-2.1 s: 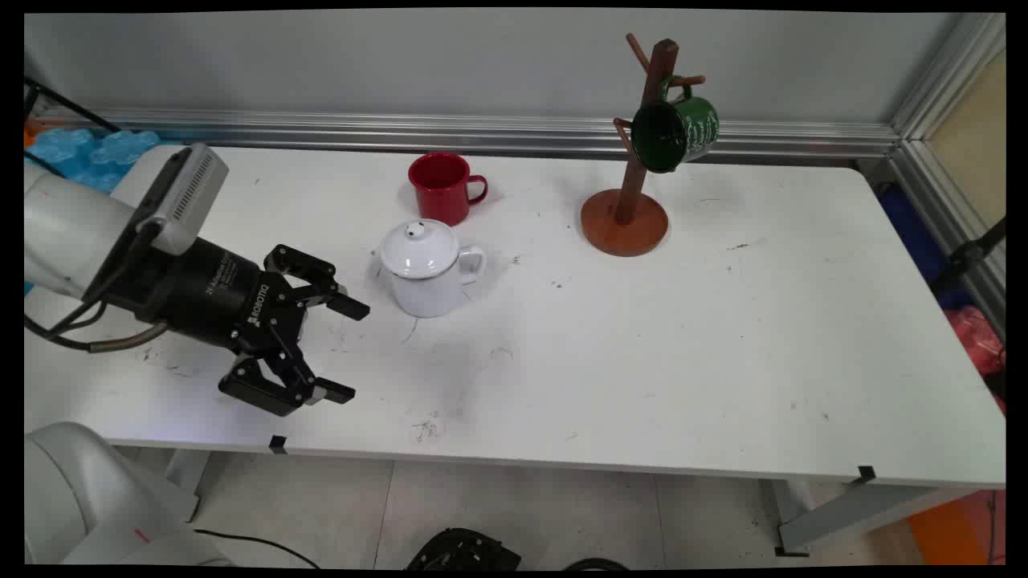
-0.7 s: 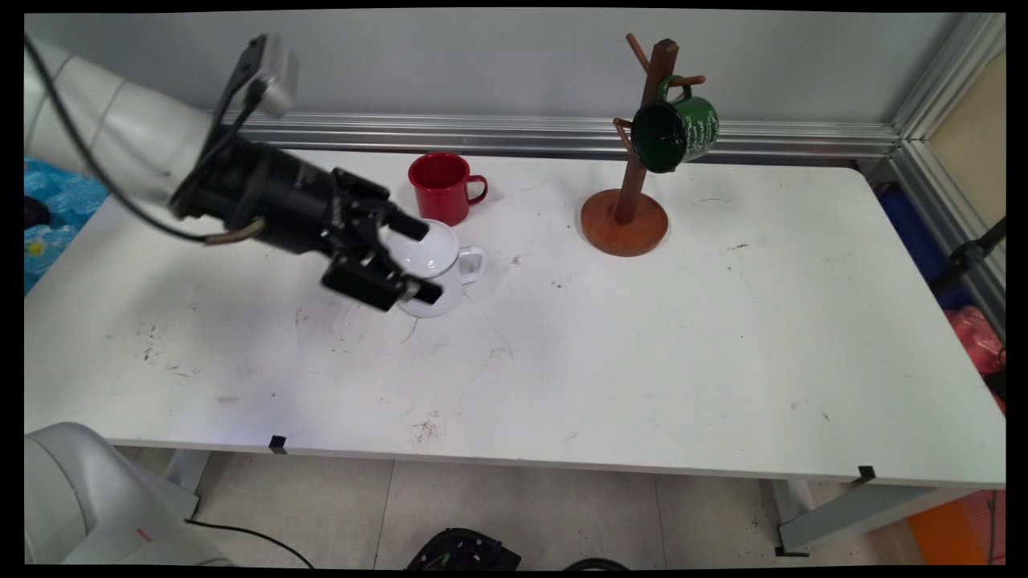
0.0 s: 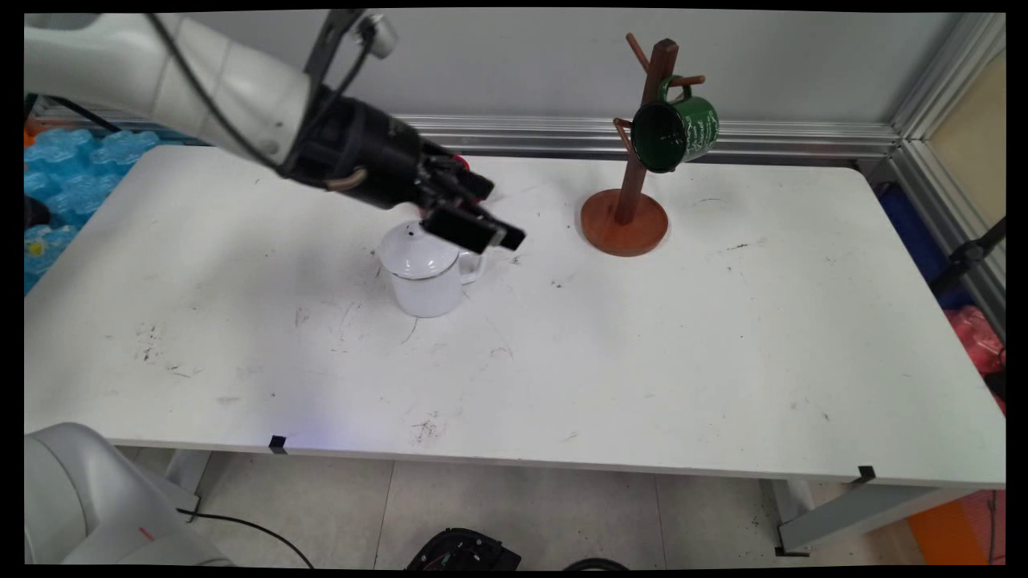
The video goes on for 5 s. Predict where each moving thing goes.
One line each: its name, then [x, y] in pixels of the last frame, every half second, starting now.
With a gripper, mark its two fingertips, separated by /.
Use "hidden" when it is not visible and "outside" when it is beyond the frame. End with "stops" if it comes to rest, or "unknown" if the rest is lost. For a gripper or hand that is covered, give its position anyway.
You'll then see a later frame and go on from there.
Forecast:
robot gripper: [491, 188]/[522, 241] [544, 167]/[576, 209] [584, 151]/[618, 184] [623, 135]/[658, 159] [650, 129]/[689, 150] [673, 126]/[716, 146] [691, 125]/[730, 141] [701, 127]/[725, 136] [709, 128]/[721, 131] [709, 124]/[721, 128] [715, 117]/[726, 120]

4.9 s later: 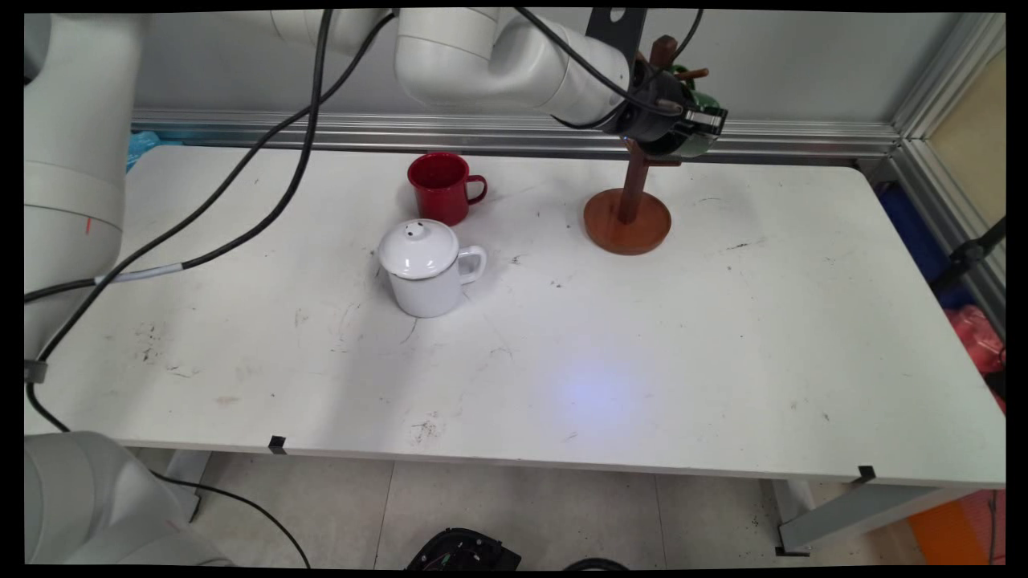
green mug: [679, 117] [696, 109] [715, 106] [731, 109] [729, 123] [694, 162] [642, 210] [580, 254] [519, 297] [470, 326] [440, 344]
robot gripper: [712, 119]/[723, 122] [725, 112]/[736, 115] [744, 110]/[755, 113] [760, 113]/[771, 117] [755, 131]/[766, 135] [715, 174]/[723, 180] [657, 228]/[663, 234] [591, 276]/[595, 283] [524, 324]/[527, 331] [470, 355]/[472, 363] [439, 376]/[439, 385]

